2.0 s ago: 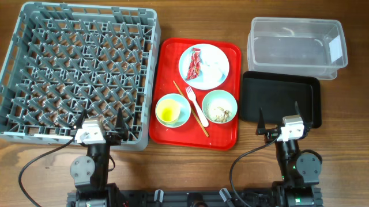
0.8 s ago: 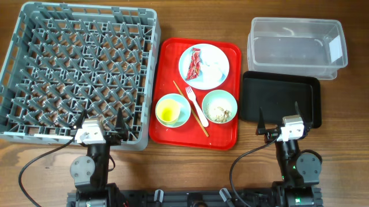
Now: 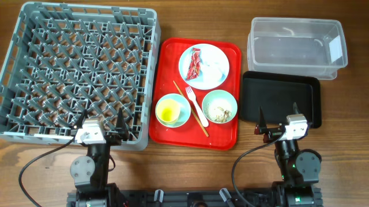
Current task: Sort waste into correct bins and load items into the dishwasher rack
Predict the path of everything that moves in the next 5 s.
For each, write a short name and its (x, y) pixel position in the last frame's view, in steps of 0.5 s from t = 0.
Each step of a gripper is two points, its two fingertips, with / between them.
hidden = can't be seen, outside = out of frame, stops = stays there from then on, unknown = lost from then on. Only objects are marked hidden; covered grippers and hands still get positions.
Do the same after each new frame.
crumpled white napkin: (212, 71) (212, 71) (212, 71) (212, 71) (212, 71) (212, 71) (212, 71) (227, 64) (270, 53) hidden (281, 53)
red wrapper: (194, 64) (194, 64) (194, 64) (194, 64) (194, 64) (194, 64) (194, 64) (199, 65) (208, 65) (210, 65) (218, 59)
robot's left gripper: (88, 110)/(119, 109) (90, 113)/(121, 111) (88, 108)/(118, 102) (89, 100)/(117, 91) (92, 100)/(120, 91) stops
robot's right gripper: (260, 107)/(292, 103) (259, 104)/(289, 102) (257, 86)/(287, 84) (248, 75)/(277, 72) (231, 63)/(259, 57) (204, 62)/(223, 55) (208, 73)/(217, 71) (224, 65)/(224, 64) (264, 28)/(292, 34) (207, 42)/(230, 39) (203, 67)/(222, 66)

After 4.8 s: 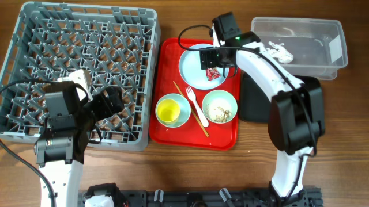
red wrapper: (210, 65) (231, 50) (253, 35) (268, 38) (270, 52) stops
green bowl: (220, 106) (220, 106) (220, 106) (220, 106) (220, 106) (220, 106) (220, 106) (220, 106) (220, 106) (223, 99) (240, 96)
rice and food scraps: (219, 112) (219, 112) (219, 112) (219, 112) (219, 112) (219, 112) (219, 112) (219, 112) (219, 112) (223, 105) (241, 102)
robot's right gripper: (203, 62)/(223, 61) (207, 71)/(215, 70) (225, 54)/(225, 54) (258, 27)/(284, 37) (235, 65)/(263, 69) (201, 97)/(223, 94) (193, 110)/(207, 108) (199, 112)/(204, 111) (203, 110)/(203, 110) (208, 98)/(208, 98) (241, 80)/(241, 80)

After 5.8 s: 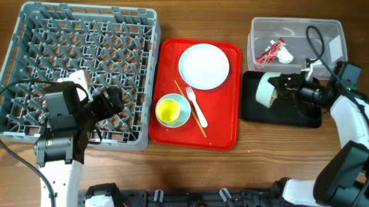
green bowl: (268, 90) (271, 85) (270, 81) (269, 80) (258, 78) (247, 77) (230, 71) (203, 58) (202, 65) (201, 72) (201, 72)
rice and food scraps: (272, 97) (273, 105) stops
robot's right gripper: (269, 80)/(269, 80) (277, 75)/(277, 75) (280, 70)/(280, 70) (282, 67)/(282, 67) (281, 67)/(281, 67) (256, 75)/(256, 75) (222, 57)/(222, 57) (195, 61)/(195, 61) (185, 77)/(190, 74) (183, 77)/(196, 71) (176, 108)/(185, 105)

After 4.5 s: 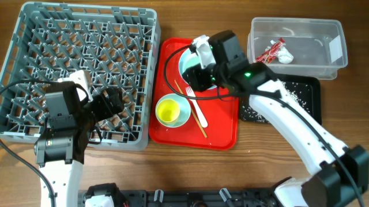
yellow cup: (168, 111) (168, 111) (178, 84) (183, 64) (170, 68) (170, 72) (166, 74) (165, 73) (149, 73) (121, 85) (106, 101)
robot's left gripper: (93, 101)/(120, 91) (93, 101)/(120, 91) (94, 101)/(121, 91) (124, 78)/(144, 77) (156, 66)/(166, 80) (164, 65)/(172, 84) (166, 69)/(171, 84) (166, 70)/(170, 82) (142, 71)/(149, 73) (107, 93)/(118, 88) (97, 106)/(109, 100)
robot's right gripper: (183, 77)/(196, 71) (176, 108)/(185, 105) (186, 101)/(186, 101) (192, 64)/(192, 64) (177, 68)/(177, 68) (175, 73)/(175, 73) (173, 75)/(173, 75) (172, 75)/(173, 75) (188, 69)/(195, 72) (225, 78)/(236, 82) (237, 83)/(250, 85)

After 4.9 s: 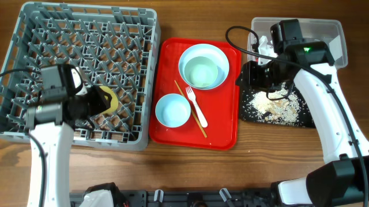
yellow cup: (105, 100) (108, 103) (113, 108) stops
light blue bowl: (173, 110) (173, 110) (173, 110) (173, 110) (173, 110) (173, 110) (160, 93) (142, 69) (126, 58) (121, 65) (115, 71)
robot's left gripper: (96, 105)/(108, 99) (95, 110)/(117, 98) (93, 102)/(118, 89) (141, 81)/(168, 81) (180, 105)/(198, 111) (188, 117)/(188, 118) (191, 110)/(191, 110) (162, 66)/(162, 66) (132, 51)/(132, 51) (125, 54)/(125, 54) (101, 68)/(104, 55)
robot's right gripper: (237, 83)/(249, 85) (237, 83)/(250, 85) (237, 83)/(251, 86) (242, 79)/(269, 85) (253, 75)/(280, 84) stops

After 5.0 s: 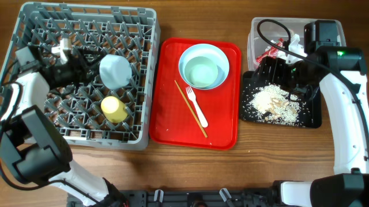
green bowl: (201, 72) (201, 72) (201, 72) (201, 72) (201, 72) (194, 72) (188, 71) (177, 55) (136, 26) (132, 29) (120, 36)
light blue plate: (204, 67) (204, 67) (204, 67) (204, 67) (204, 67) (200, 68) (190, 68) stops
robot's left gripper: (101, 68)/(104, 55) (83, 68)/(88, 54) (145, 52)/(168, 52) (203, 63)/(228, 74) (205, 79)/(215, 84) (201, 80)/(208, 83) (204, 79)/(204, 79) (197, 50)/(197, 50) (146, 24)/(146, 24) (136, 25)/(136, 25) (115, 30)/(116, 26)
robot's right gripper: (253, 77)/(280, 86) (254, 77)/(280, 87) (266, 82)/(295, 93) (279, 83)/(307, 97) stops

